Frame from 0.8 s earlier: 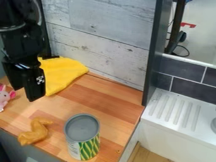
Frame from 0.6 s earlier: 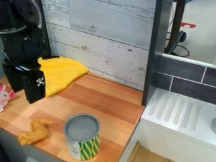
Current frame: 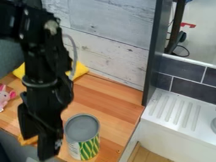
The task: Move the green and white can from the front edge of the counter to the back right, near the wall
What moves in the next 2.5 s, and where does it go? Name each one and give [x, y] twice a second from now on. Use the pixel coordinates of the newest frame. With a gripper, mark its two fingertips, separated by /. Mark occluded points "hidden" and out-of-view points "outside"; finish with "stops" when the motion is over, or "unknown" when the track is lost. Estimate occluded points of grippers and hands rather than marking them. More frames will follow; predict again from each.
green and white can: [82, 137] [82, 137] [87, 132] [100, 110] [112, 91] [112, 90]
black robot gripper: [30, 137]/[47, 158] [33, 158]/[52, 161] [54, 146]/[73, 157] [78, 118]/[96, 130] [92, 90]/[110, 97] [84, 87]/[102, 94]

